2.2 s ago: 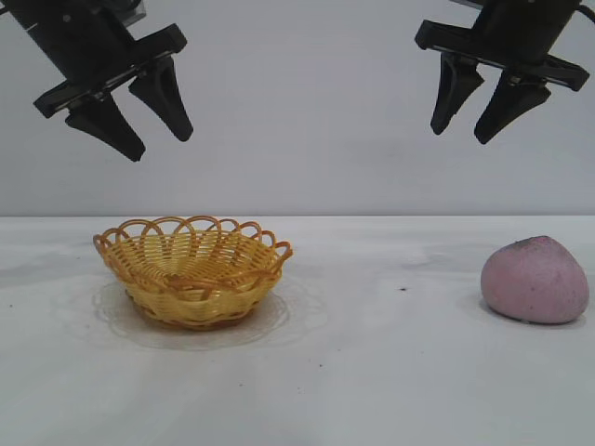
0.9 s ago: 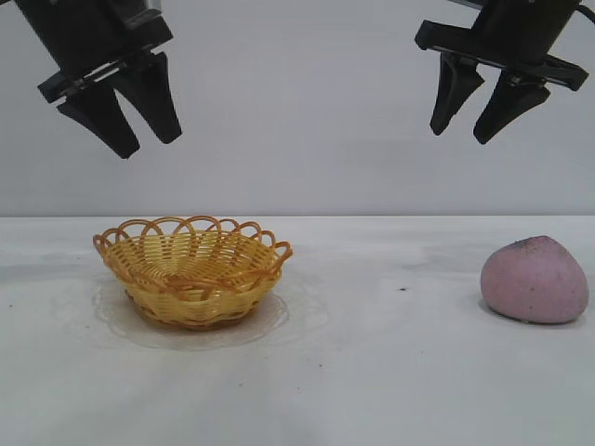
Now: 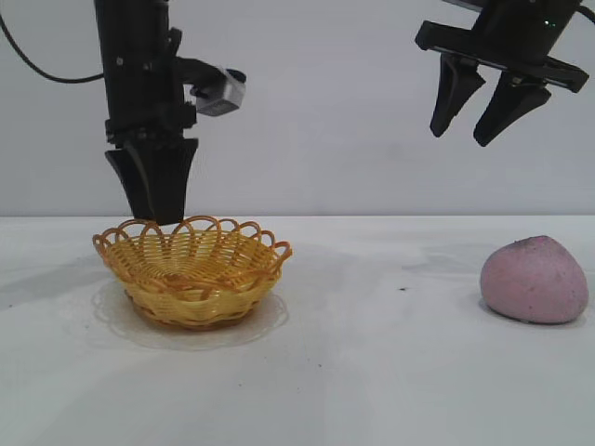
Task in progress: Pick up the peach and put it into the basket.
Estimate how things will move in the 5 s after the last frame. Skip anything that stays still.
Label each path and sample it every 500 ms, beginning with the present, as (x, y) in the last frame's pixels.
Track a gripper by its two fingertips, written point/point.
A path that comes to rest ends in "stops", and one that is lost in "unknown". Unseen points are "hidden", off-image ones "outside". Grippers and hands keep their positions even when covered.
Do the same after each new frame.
yellow wicker basket: (193, 272) (195, 271) (239, 236) (283, 200) (302, 228) (305, 266) stops
robot's left gripper: (155, 252)/(167, 255) (163, 259)/(166, 260) (198, 188)/(198, 188) (216, 198)/(216, 198) (219, 270)/(219, 270) (209, 290)/(243, 271) (157, 241)/(207, 225) (83, 193)/(120, 198) outside/(12, 195) outside outside

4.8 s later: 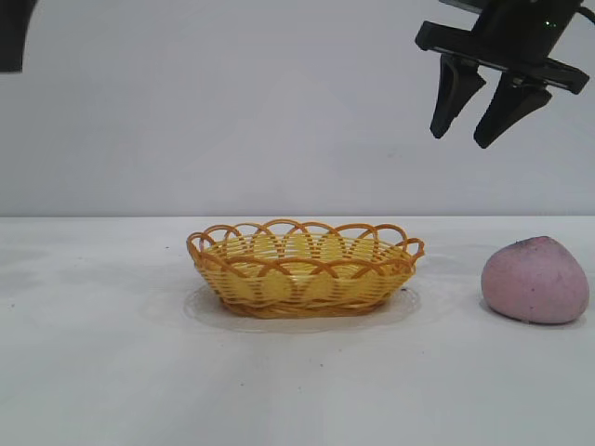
robot's right gripper: (437, 144)/(468, 152) (437, 145)/(468, 152) (438, 145)/(469, 152) (439, 146)/(470, 153) (439, 146)/(470, 153) (439, 146)/(470, 153) (454, 164)/(484, 169) (495, 184)/(524, 193) (504, 204)/(539, 209) (527, 279)/(547, 278) (498, 200)/(498, 200)

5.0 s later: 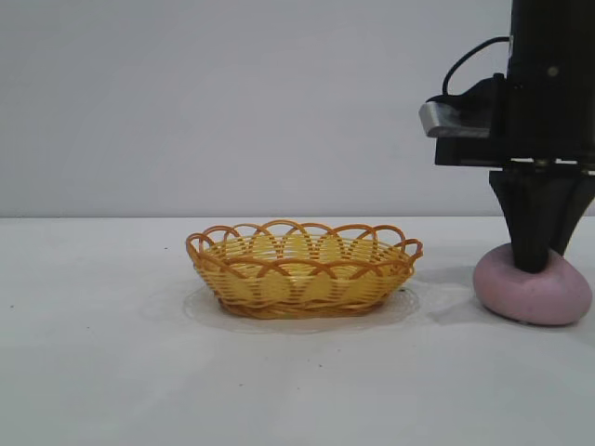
pink peach: (533, 284) (413, 223) (317, 193) (302, 252) stops
robot's right gripper: (508, 218)/(508, 218) (356, 135)/(356, 135) (303, 224)/(308, 224) (299, 230)/(332, 230) (410, 163)/(441, 164) (573, 164)/outside outside outside outside stops

